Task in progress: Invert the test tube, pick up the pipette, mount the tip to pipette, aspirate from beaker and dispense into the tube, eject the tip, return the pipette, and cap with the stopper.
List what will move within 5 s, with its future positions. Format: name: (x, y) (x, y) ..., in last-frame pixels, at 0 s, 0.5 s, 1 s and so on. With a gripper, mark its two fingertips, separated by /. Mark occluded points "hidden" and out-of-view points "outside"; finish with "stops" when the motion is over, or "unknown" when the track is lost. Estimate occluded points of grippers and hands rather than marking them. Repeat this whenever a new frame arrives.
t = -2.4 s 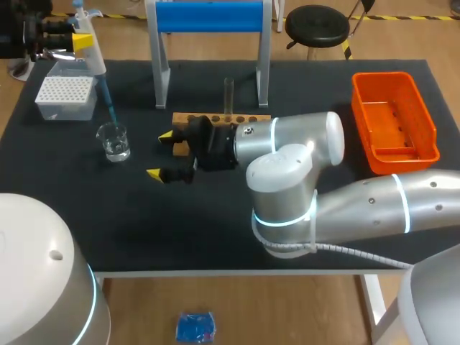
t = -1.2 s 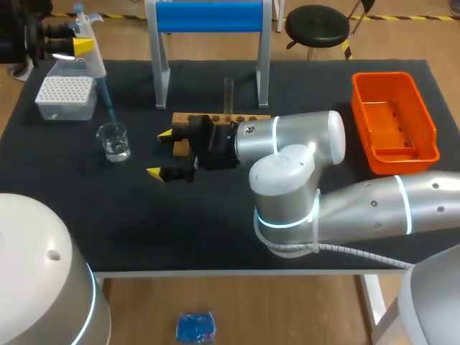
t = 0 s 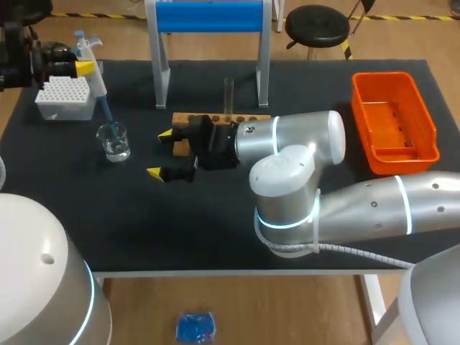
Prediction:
robot's right gripper: (147, 171)/(156, 141) (147, 171)/(156, 141) (147, 171)/(156, 141) (147, 171)/(156, 141) (147, 171)/(156, 141) (147, 171)/(156, 141) (153, 149)/(166, 117) (149, 97)/(164, 61) (131, 60)/(139, 23) (112, 51)/(116, 18) (116, 51)/(120, 17)

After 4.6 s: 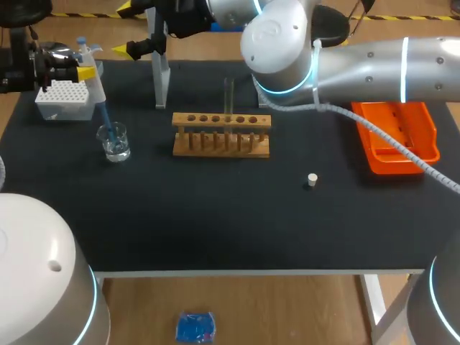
robot's right gripper: (112, 51)/(116, 18) (116, 51)/(120, 18) (113, 45)/(119, 14) (96, 29)/(100, 16) (85, 26)/(85, 26) (78, 31)/(79, 31) (77, 35)/(78, 35) (77, 37)/(77, 37) (79, 41)/(79, 41) (81, 47)/(81, 47) (77, 40)/(77, 39)

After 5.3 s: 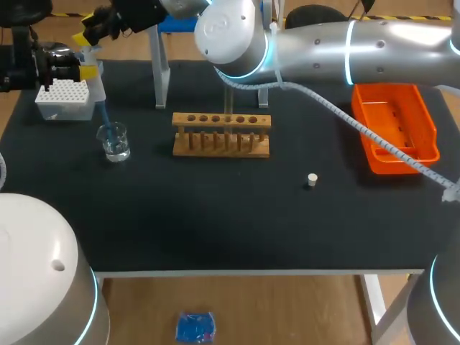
white and blue pipette: (95, 81) (95, 81) (95, 81) (95, 81) (95, 81) (95, 81) (95, 81) (95, 81) (94, 77) (95, 67) (93, 52)
robot's left gripper: (95, 62)/(96, 68) (94, 62)/(96, 68) (94, 62)/(96, 68) (94, 62)/(96, 68) (94, 62)/(96, 68) (94, 62)/(96, 68) (94, 62)/(96, 68) (94, 62)/(96, 68) (94, 60)/(96, 66) (95, 46)/(97, 53) (92, 28)/(95, 34)
robot's right gripper: (74, 41)/(80, 28) (91, 29)/(101, 1) (170, 34)/(178, 0) (248, 66)/(258, 33) (293, 99)/(299, 67) (273, 110)/(278, 79) (260, 109)/(265, 79) stops

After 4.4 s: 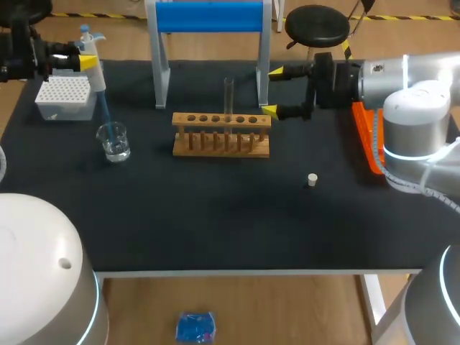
white and blue pipette: (95, 71) (94, 56) (93, 44) (93, 44) (113, 18) (151, 3) (196, 1) (219, 0) stops
robot's left gripper: (95, 51)/(97, 57) (93, 33)/(95, 40) (93, 20)/(96, 26) (93, 21)/(96, 27) outside/(107, 3) outside outside outside outside stops

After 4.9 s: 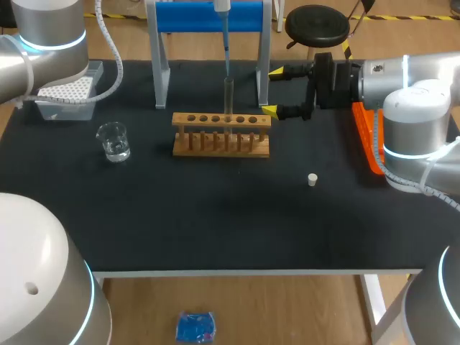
white and blue pipette: (221, 0) (222, 0) (223, 1) (219, 2) (219, 4) (220, 7) (222, 8) (223, 8) (221, 13) (222, 16) (222, 19)
robot's left gripper: outside outside outside outside outside outside outside outside outside outside outside/(228, 1)

